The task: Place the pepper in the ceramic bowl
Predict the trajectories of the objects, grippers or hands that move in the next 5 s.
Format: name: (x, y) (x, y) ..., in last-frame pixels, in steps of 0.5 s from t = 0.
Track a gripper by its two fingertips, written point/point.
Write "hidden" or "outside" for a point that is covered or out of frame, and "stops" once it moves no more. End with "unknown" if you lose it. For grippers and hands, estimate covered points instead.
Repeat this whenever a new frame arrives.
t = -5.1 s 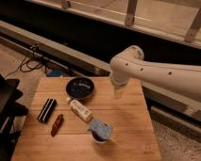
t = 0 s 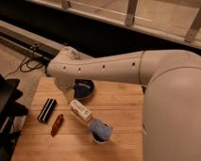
dark red pepper: (57, 125) (57, 125) (57, 125) (57, 125) (57, 125) (58, 125) (59, 126) (60, 127) (61, 128) (62, 128) (62, 129)
robot's right gripper: (71, 101)/(57, 85) (67, 107)/(54, 92) (62, 126)/(48, 112) (61, 129)/(45, 113) (59, 129)/(43, 114) (60, 132)/(44, 118) (64, 136)/(50, 122) (67, 139)/(54, 125) (65, 136)/(57, 127) (65, 136)/(57, 127) (62, 132)/(60, 129)

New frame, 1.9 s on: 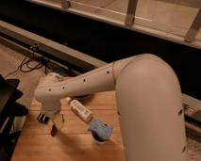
dark red pepper: (57, 125) (58, 125) (58, 126) (59, 127) (60, 127) (61, 128) (62, 129) (62, 127) (62, 124) (61, 119) (61, 112)
robot's right gripper: (59, 129)/(43, 114) (59, 131)/(43, 117) (63, 135)/(48, 122) (66, 139)/(53, 125) (65, 137)/(56, 127) (65, 136)/(57, 127) (63, 133)/(59, 129) (62, 131)/(61, 130) (61, 128)/(60, 127) (60, 122)/(59, 121) (60, 116)/(58, 115)

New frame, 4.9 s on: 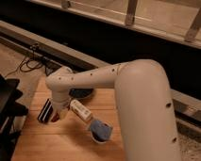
dark red pepper: (60, 114) (62, 105) (65, 99) (68, 94) (70, 88) (73, 83) (76, 77) (77, 75) (76, 75) (75, 76) (77, 79)
robot's right gripper: (59, 117)/(58, 116) (62, 109)/(60, 108) (63, 103)/(62, 102) (71, 90)/(71, 89) (81, 80)/(81, 79) (77, 79)/(76, 77) (77, 78)/(76, 77) (77, 78)/(76, 77) (76, 79)/(76, 77) (76, 80)/(75, 77) (75, 84)/(72, 72)

